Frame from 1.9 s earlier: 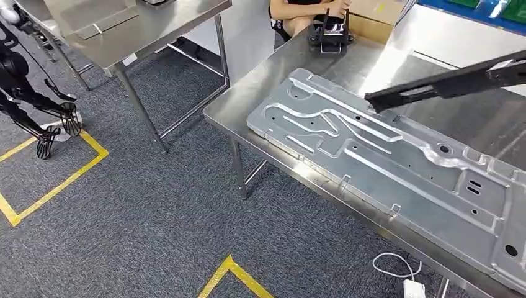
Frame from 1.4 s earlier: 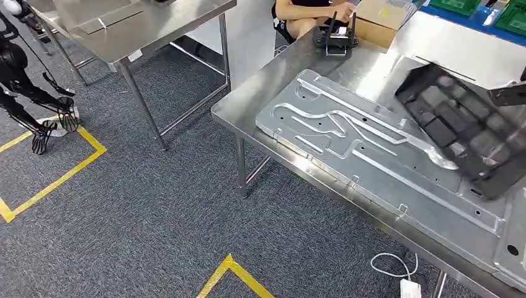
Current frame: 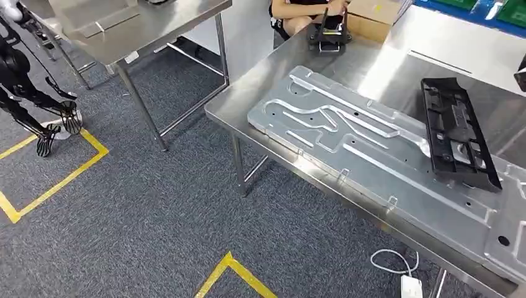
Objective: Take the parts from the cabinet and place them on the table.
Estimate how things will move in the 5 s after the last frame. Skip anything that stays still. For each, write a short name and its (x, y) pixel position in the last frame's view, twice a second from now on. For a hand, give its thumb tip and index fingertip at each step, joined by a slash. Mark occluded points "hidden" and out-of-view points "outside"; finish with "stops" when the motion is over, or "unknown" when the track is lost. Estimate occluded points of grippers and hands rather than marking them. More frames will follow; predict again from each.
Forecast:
black plastic trim panel: (457, 133) (455, 124) (442, 109) (418, 96) (374, 78) (320, 66) (271, 61) (223, 59) (169, 67) (106, 88) (45, 119)
seated person's hand: (341, 7)/(346, 8) (347, 7)/(352, 9) (343, 2)/(348, 4) outside outside outside outside (76, 9)/(83, 15) (30, 16)/(38, 21) outside outside

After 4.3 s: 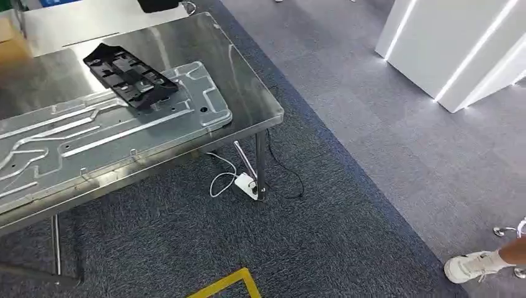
black plastic trim panel: (130, 76) (69, 106) (17, 137) (2, 163) hidden hidden hidden hidden hidden hidden hidden
standing person's hand: outside outside outside outside (494, 97)/(479, 105) (427, 71)/(416, 77) (367, 54)/(357, 59) (313, 46)/(304, 52) (258, 42)/(249, 47) (201, 51)/(192, 56) (144, 59)/(135, 65)

